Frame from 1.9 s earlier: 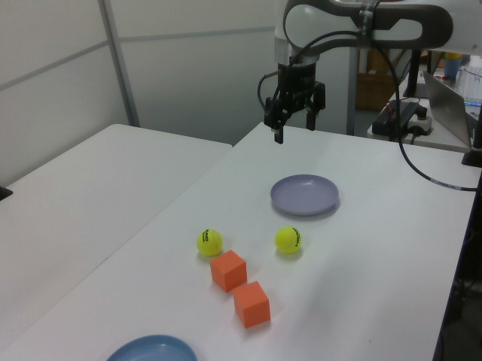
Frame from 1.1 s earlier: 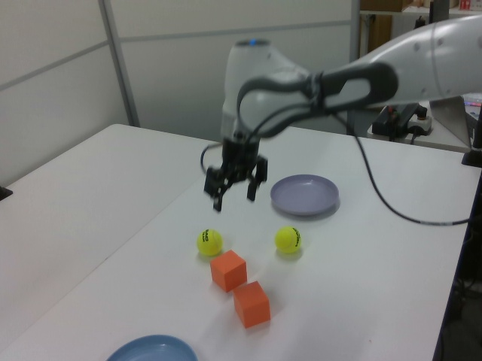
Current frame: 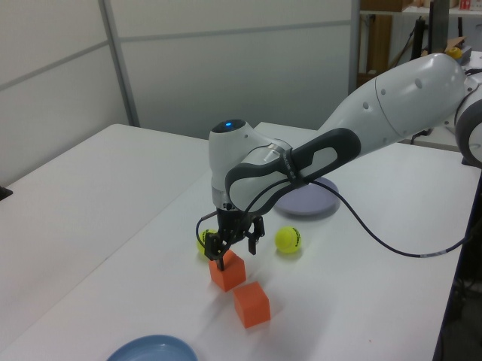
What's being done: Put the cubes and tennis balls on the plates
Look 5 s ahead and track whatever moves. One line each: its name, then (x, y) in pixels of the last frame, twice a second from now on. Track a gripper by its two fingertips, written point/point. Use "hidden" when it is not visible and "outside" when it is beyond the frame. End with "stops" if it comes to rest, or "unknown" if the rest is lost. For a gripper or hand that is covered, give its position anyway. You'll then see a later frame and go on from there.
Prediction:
orange cube: (227, 271) (227, 272) (224, 271) (225, 261) (226, 258) (219, 252) (181, 257) (156, 321) (145, 353) hidden (115, 359)
gripper: (252, 254)/(223, 269) (249, 264)/(219, 280) (244, 260)/(214, 275) (246, 252)/(217, 267) (246, 254)/(220, 269) (237, 252)/(217, 263) (202, 254)/(180, 267) (178, 331)/(155, 355) (164, 355)/outside (165, 350)/outside (172, 297)/(134, 324)

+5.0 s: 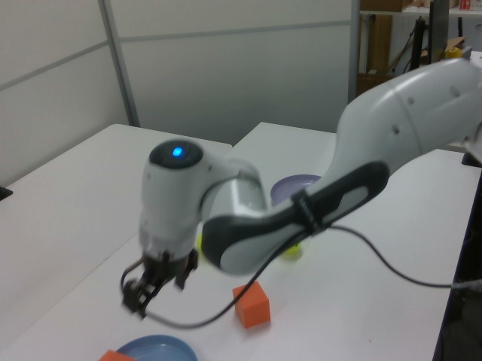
orange cube: (115, 359) (127, 358) (128, 358) (129, 358) (129, 358) (129, 358) (129, 358) (129, 358) (129, 358) hidden hidden
orange cube: (252, 305) (252, 305) (252, 305) (252, 305) (252, 305) (239, 292) (196, 264) (149, 305) (135, 332) (132, 344) (132, 350)
gripper: (176, 291)/(139, 317) (242, 253)/(208, 274) (263, 252)/(227, 267) (268, 280)/(232, 294) (269, 293)/(233, 307) (256, 297)/(233, 306) (211, 250)/(185, 257) (161, 291)/(133, 303) (145, 329)/(117, 343) (144, 339)/(116, 353) (147, 344)/outside

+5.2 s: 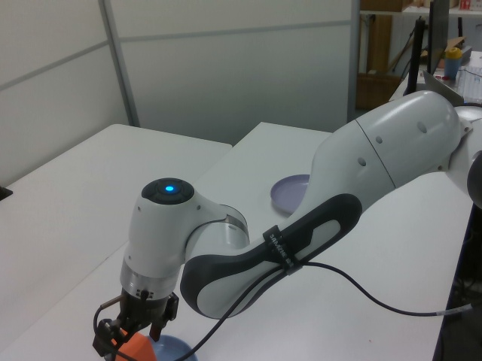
yellow tennis ball: hidden (288, 240) (288, 240) (288, 240) (288, 240) (288, 240) (288, 237) (294, 201) (298, 191) (300, 198) (300, 199)
gripper: (151, 340)/outside (171, 252)/(127, 269) (266, 170)/(233, 181) (298, 193)/(268, 204) (307, 214)/(279, 226) (305, 228)/(278, 240) (300, 238)/(279, 249) (302, 203)/(282, 210) (308, 189)/(288, 193) (304, 180)/(276, 185) (254, 188)/(225, 193)

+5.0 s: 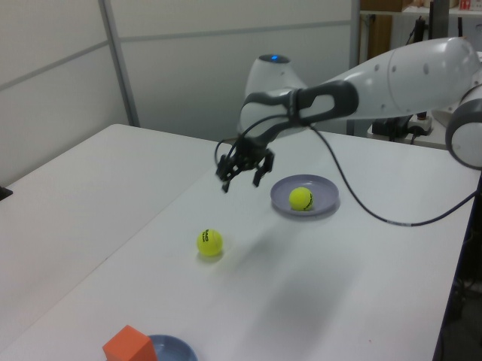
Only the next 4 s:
yellow tennis ball: (209, 243) (209, 243) (211, 242) (219, 212) (265, 180) (294, 176) (295, 182) stops
gripper: (257, 184)/(229, 190) (226, 219)/(198, 227) (228, 236)/(201, 245) (217, 220)/(196, 223) (287, 162)/(266, 163) (307, 179)/(287, 181) (302, 138)/(274, 145) (289, 148)/(260, 158) (291, 151)/(262, 162)

